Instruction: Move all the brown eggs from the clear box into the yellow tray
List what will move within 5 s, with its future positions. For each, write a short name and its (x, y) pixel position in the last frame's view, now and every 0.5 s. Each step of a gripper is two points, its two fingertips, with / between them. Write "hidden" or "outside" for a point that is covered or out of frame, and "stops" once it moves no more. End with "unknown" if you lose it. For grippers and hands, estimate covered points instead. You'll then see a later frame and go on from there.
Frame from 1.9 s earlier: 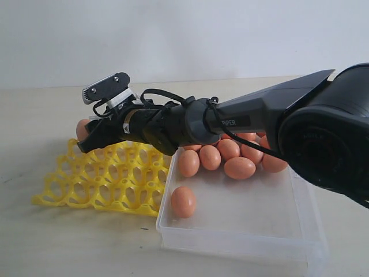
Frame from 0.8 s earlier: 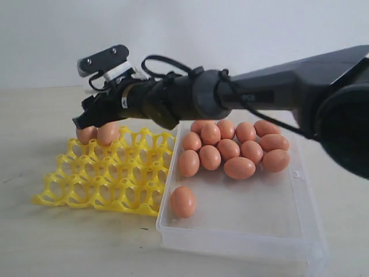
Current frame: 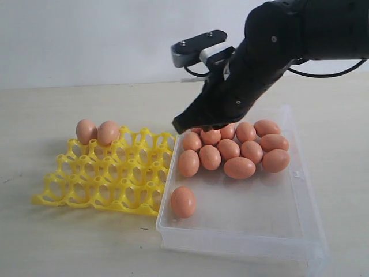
brown egg: (239, 168) (239, 168) (239, 168) (237, 169) (227, 174) (216, 179) (208, 174) (212, 132) (216, 91) (214, 82) (188, 101)
robot's right gripper: (204, 127)/(209, 124) (235, 162)/(254, 140) (230, 160)/(239, 133) (231, 181)/(239, 155) (220, 185)/(231, 160) (202, 184)/(218, 166) (184, 175)/(202, 156) (183, 111)/(208, 96) (173, 78)/(206, 60) (190, 73)/(225, 60) (170, 102)/(201, 84)

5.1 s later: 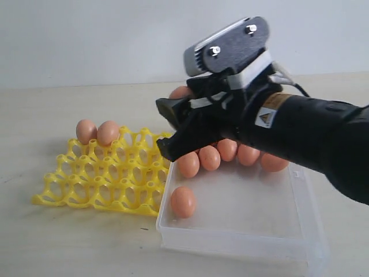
brown egg: (182, 105) hidden hidden hidden hidden hidden hidden (129, 136) stops
robot's right gripper: (157, 107)/(187, 88) (119, 123)/(143, 107) (100, 120)/(124, 109) (108, 123)/(130, 111) (108, 123)/(130, 112) (108, 124)/(130, 111) (107, 127)/(133, 113) (109, 98)/(135, 87) (201, 133)/(201, 133) (231, 142)/(252, 138) (227, 150)/(252, 147)

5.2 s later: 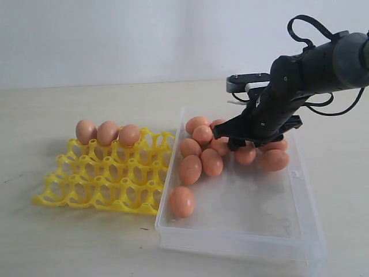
brown egg: (245, 152) (247, 151) (248, 150) (195, 105) (151, 82) (142, 107) (141, 123) (144, 130) (145, 140) (147, 155) (147, 155)
brown egg: (190, 169) (193, 171) (195, 172) (197, 173) stops
robot's right gripper: (230, 146)/(255, 143) (229, 153)/(253, 149) (231, 152)/(251, 146) (175, 64)/(199, 58) (127, 93)/(149, 86) (120, 112)/(141, 102) (127, 124)/(146, 113) (130, 131)/(149, 120) (130, 131)/(150, 121) (130, 133)/(152, 121) (136, 133)/(159, 122)

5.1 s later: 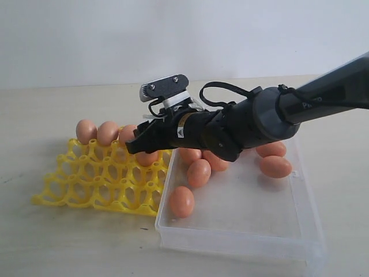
brown egg: (147, 155) (149, 154) (149, 154) hidden hidden hidden (155, 139) stops
robot's right gripper: (137, 135)/(161, 125) (132, 148)/(160, 138) (138, 152)/(159, 144) (129, 124)/(151, 116) (144, 131)/(164, 123) (145, 131)/(165, 123) (138, 119)/(162, 111) (156, 100)/(176, 93) (215, 87)/(215, 87) (249, 119)/(249, 118) (275, 154)/(286, 147)

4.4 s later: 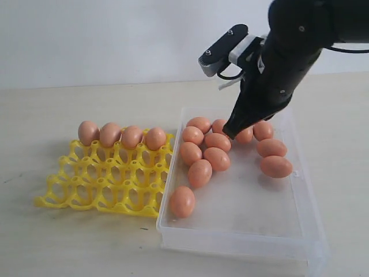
brown egg: (276, 166) (276, 166) (276, 166) (277, 167) (277, 167) (277, 168) (268, 165) (235, 151) hidden hidden hidden
brown egg: (272, 148) (272, 148) (272, 148) (272, 148) (272, 148) hidden hidden (268, 151) (253, 159) (239, 168) (229, 174)
robot's right gripper: (251, 117)/(251, 117) (279, 150)/(288, 144) (270, 156)/(289, 140) (258, 170)/(272, 150) (260, 168)/(272, 147) (260, 177)/(271, 156) (259, 177)/(269, 158) (201, 142)/(218, 127) (109, 101)/(132, 85) (61, 111)/(87, 101) (35, 126)/(58, 113)

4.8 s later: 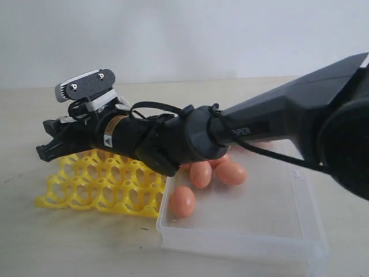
brown egg: (231, 173) (228, 175) (224, 178) (223, 180) stops
robot's right gripper: (48, 126)/(72, 114) (40, 139)/(63, 126) (47, 150)/(69, 136) (58, 142)/(79, 129) (61, 142)/(82, 129) (58, 124)/(85, 110) (110, 94)/(110, 93) (178, 118)/(186, 112) (216, 145)/(237, 129) (203, 156)/(220, 140) (199, 162)/(213, 145)

